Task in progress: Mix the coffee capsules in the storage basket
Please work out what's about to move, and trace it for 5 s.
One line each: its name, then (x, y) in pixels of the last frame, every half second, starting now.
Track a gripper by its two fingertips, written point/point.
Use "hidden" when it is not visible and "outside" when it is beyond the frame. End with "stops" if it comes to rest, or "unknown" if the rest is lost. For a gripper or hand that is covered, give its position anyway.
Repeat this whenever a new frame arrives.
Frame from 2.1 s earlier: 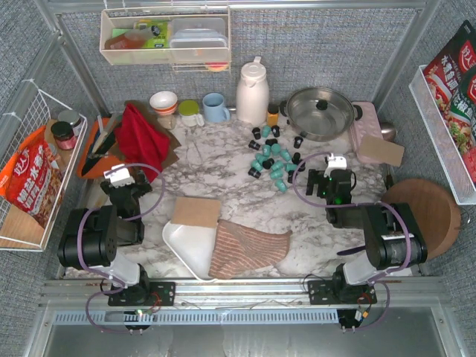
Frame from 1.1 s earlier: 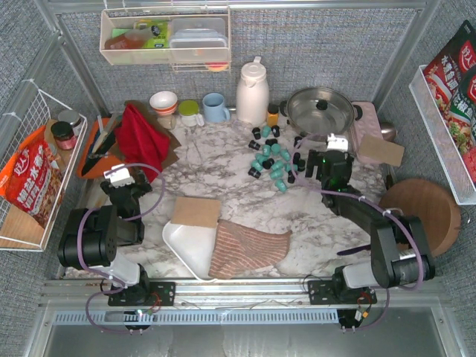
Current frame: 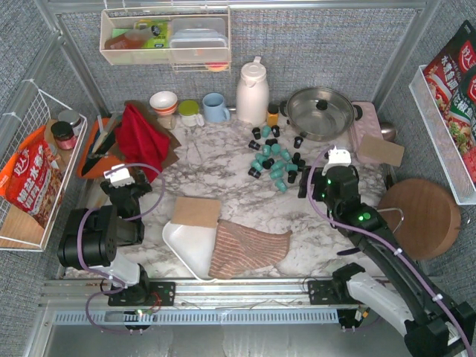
brown cardboard sheet: (196, 212) (196, 212) (196, 212) (196, 212) (196, 211) (196, 210) (196, 209) (198, 204) (199, 198) (216, 196) (236, 210)
robot's left gripper: (118, 181)/(142, 173) (113, 162)/(137, 153) (125, 187)/(141, 168) (157, 197)/(172, 187) (167, 205)/(181, 198) (171, 207)/(184, 200) (176, 203)/(183, 199) (181, 196)/(181, 196) (183, 187)/(183, 187) (212, 177)/(212, 177) (231, 202)/(231, 202)
robot's right gripper: (301, 180)/(328, 180) (290, 186)/(317, 182) (252, 193)/(275, 181) (214, 207)/(232, 191) (209, 213)/(223, 199) (208, 212)/(219, 201) (208, 211)/(218, 201) (208, 210)/(218, 201) (213, 201)/(228, 187) (238, 197)/(252, 180) (239, 208)/(244, 193)

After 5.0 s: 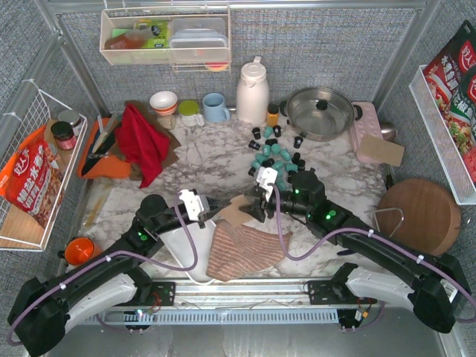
brown cardboard sheet: (237, 211) (241, 209) hidden (336, 181) (326, 175) hidden hidden hidden (326, 174) stops
striped pinkish-brown cloth: (245, 249) (245, 249) (245, 249) (245, 249) (245, 249) (246, 250) (248, 250) (249, 243) (252, 223) (266, 197) (279, 172)
robot's left gripper: (231, 202)/(231, 202) (221, 184)/(235, 208) (203, 186)/(225, 198) (201, 209)/(223, 215) (208, 223)/(225, 229) (213, 235)/(228, 240) (217, 243)/(224, 245) (227, 232)/(227, 232) (236, 197)/(236, 197) (246, 175)/(246, 175) (223, 170)/(245, 183)
robot's right gripper: (239, 208)/(244, 194) (244, 199)/(244, 199) (328, 178)/(328, 178) (352, 175)/(354, 176) (351, 156)/(370, 170) (318, 161)/(341, 166) (312, 166)/(334, 168) (308, 166)/(331, 167) (261, 192)/(276, 178) (247, 206)/(256, 187) (265, 176)/(265, 176)

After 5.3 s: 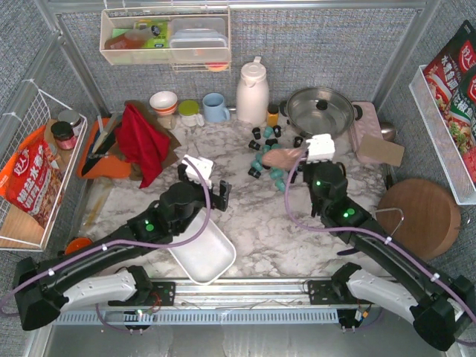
striped pinkish-brown cloth: (286, 158) (343, 161) (351, 170) (348, 173) stops
white rectangular storage basket: (199, 245) (199, 245) (199, 245) (199, 245) (199, 245) (200, 245) (201, 243) (204, 207) (200, 167) stops
robot's left gripper: (204, 174)/(231, 185) (181, 188)/(209, 193) (176, 198)/(204, 200) (168, 208)/(195, 204) (158, 231)/(183, 219) (160, 251)/(173, 240) (171, 247)/(174, 245) (178, 195)/(180, 195) (185, 152)/(187, 152) (187, 160)/(188, 160) (182, 162)/(183, 161)
robot's right gripper: (312, 154)/(312, 154) (369, 166)/(369, 166) (360, 158)/(382, 171) (338, 152)/(365, 160) (279, 177)/(305, 170) (275, 184)/(300, 176) (273, 186)/(297, 178) (272, 186)/(296, 179) (275, 188)/(299, 180) (273, 190)/(291, 182) (274, 182)/(286, 178)

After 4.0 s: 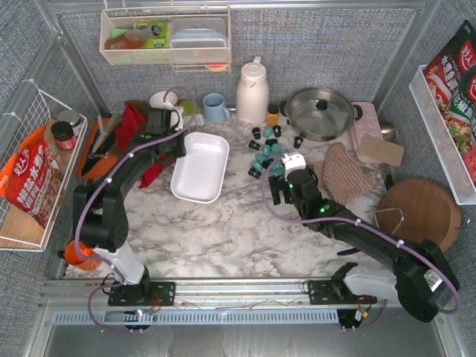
robot's left gripper: (185, 152)/(187, 152) (187, 160)/(188, 160) (182, 162)/(183, 161) (177, 158)/(185, 157) (165, 144)/(189, 141) (169, 155)/(192, 152) (168, 153)/(190, 148) (208, 165)/(228, 176) (243, 175)/(256, 198) (248, 172)/(262, 194) (248, 178)/(257, 190)
robot's right gripper: (275, 188)/(299, 180) (273, 190)/(291, 183) (274, 182)/(286, 178) (276, 181)/(285, 178) (275, 184)/(284, 182) (274, 186)/(281, 184) (273, 186)/(279, 184) (261, 184)/(267, 182) (249, 186)/(253, 184) stops

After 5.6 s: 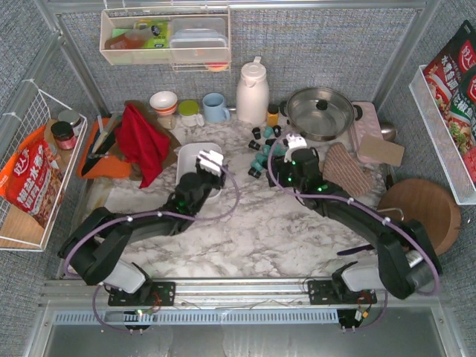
teal coffee capsule: hidden hidden hidden hidden hidden (254, 184) (254, 181) (252, 178) (210, 164) hidden hidden
robot's left gripper: (214, 159)/(227, 165) (200, 159)/(213, 160) (197, 160)/(216, 160) (200, 164)/(219, 166) (209, 160)/(226, 164) (235, 176)/(246, 182) (246, 180)/(255, 185) (250, 181)/(253, 183) (208, 164)/(214, 164) (195, 177)/(201, 176) (191, 168)/(204, 166)
robot's right gripper: (266, 173)/(282, 170) (270, 171)/(286, 167) (269, 176)/(284, 172) (269, 176)/(280, 172) (264, 188)/(273, 182) (251, 190)/(257, 180) (250, 189)/(255, 179) (247, 194)/(256, 175) (255, 165)/(267, 153) (253, 175)/(263, 168) (251, 174)/(259, 168)

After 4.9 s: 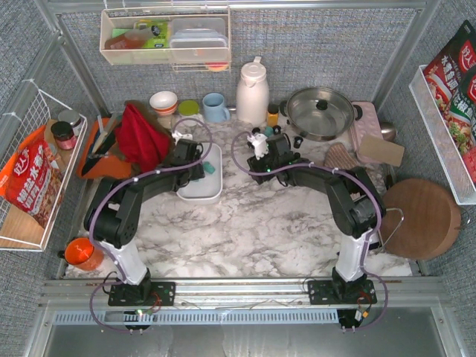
black coffee capsule: hidden hidden hidden hidden (247, 181) (242, 183) (241, 183) (234, 181) hidden hidden (206, 182)
robot's left gripper: (191, 173)/(202, 171) (190, 163)/(204, 161) (191, 167)/(205, 164) (212, 167)/(230, 173) (225, 178)/(240, 199) (235, 171)/(250, 194) (242, 175)/(251, 189) (236, 174)/(244, 185) (215, 167)/(226, 175) (198, 154)/(210, 156) (191, 159)/(213, 160)
robot's right gripper: (252, 176)/(260, 169) (248, 174)/(256, 167) (250, 179)/(254, 174) (252, 177)/(257, 173) (244, 184)/(249, 182) (239, 187)/(242, 185) (237, 187)/(240, 185) (241, 184)/(246, 180) (273, 170)/(285, 170) (276, 164)/(286, 169) (273, 161)/(283, 166)

